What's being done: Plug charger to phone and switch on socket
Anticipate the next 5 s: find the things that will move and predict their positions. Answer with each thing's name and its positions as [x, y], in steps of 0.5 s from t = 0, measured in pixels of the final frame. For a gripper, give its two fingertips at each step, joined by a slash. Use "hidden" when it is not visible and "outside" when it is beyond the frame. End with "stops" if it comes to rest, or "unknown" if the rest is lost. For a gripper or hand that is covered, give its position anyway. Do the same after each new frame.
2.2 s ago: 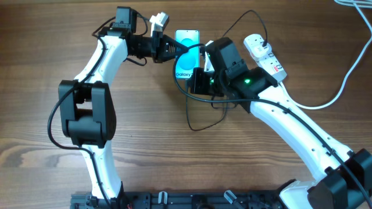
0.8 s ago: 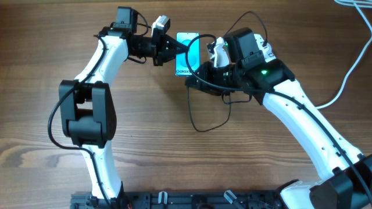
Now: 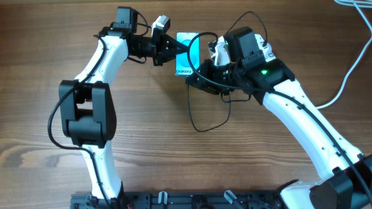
Galaxy S25 phone with blue screen: [188, 54] [188, 54] [188, 52] [188, 51] [187, 51] [187, 51] [187, 50] [188, 50] [189, 51] [189, 64] [193, 82]
black charger cable: [223, 76] [223, 76] [223, 75] [223, 75] [222, 75] [222, 75] [223, 74] [223, 74] [223, 75] [224, 80] [223, 87]
robot's left gripper: [188, 50]/[188, 50] [188, 50]/[188, 49] [188, 48]/[188, 47] [188, 47]/[188, 47] [188, 47]/[188, 47] [188, 47]/[188, 47] [188, 47]/[188, 46] [187, 46]/[187, 46] [189, 47]/[189, 47] [190, 56]/[190, 56] [195, 82]/[195, 82]
robot's right gripper: [187, 81]/[192, 83] [184, 85]/[190, 88] [184, 88]/[187, 89] [185, 87]/[188, 88] [186, 87]/[186, 87] [186, 86]/[186, 86] [186, 84]/[186, 84] [186, 83]/[186, 83] [179, 76]/[194, 78] [210, 82]/[235, 90] [236, 72]/[261, 82]

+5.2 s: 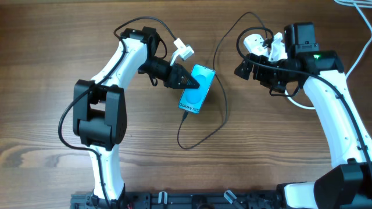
Galaxy S25 phone with blue screen: [196, 89] [188, 76] [184, 72] [186, 80] [186, 85] [189, 86] stops
black charger cable: [223, 89] [223, 84] [225, 82] [227, 85] [228, 85] stops
robot's left gripper: [199, 85]/[199, 85] [197, 78]/[197, 79] [187, 69]/[188, 69] [186, 77]/[187, 77] [185, 82]/[186, 82] [177, 86]/[185, 82] [165, 91]/[185, 81] [135, 74]/[161, 63] stops
robot's right gripper: [236, 72]/[261, 82] [236, 72]/[261, 82] [236, 73]/[260, 83] [236, 76]/[260, 86] [236, 76]/[260, 86] [236, 74]/[260, 84] [239, 74]/[264, 84] [239, 74]/[265, 83] [287, 37]/[314, 52] [291, 40]/[319, 48] [274, 50]/[301, 55]

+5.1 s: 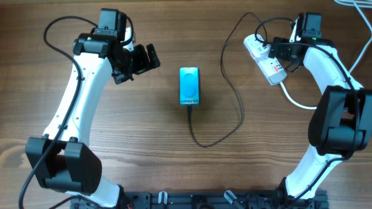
robot's right gripper: [274, 50]/[301, 55] [274, 54]/[300, 60] [276, 51]/[300, 60] [272, 53]/[296, 62] [271, 55]/[294, 64] [272, 53]/[295, 63] [298, 37]/[326, 53] [313, 69]/[346, 87] [305, 116]/[337, 138] [305, 116]/[337, 138] [303, 113]/[340, 125]

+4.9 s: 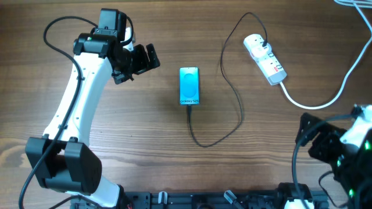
robot's right gripper: [304, 115]/[340, 130] [276, 112]/[308, 113] [263, 106]/[295, 101] [260, 108]/[292, 103] [257, 110]/[288, 105] [258, 110]/[288, 105] [262, 109]/[293, 105] stops

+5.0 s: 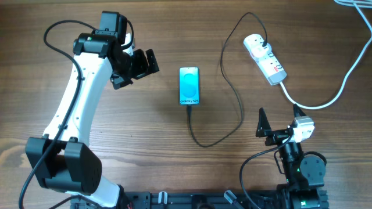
robot's left gripper: [132, 81]/[158, 70] [131, 89]/[158, 81] [122, 99]/[151, 94] [120, 108]/[148, 108] [113, 109]/[141, 112] [103, 104]/[132, 107] [103, 111]/[132, 111] [100, 110]/[132, 111] [99, 111]/[130, 111] [95, 112]/[126, 110] [95, 112]/[126, 111]

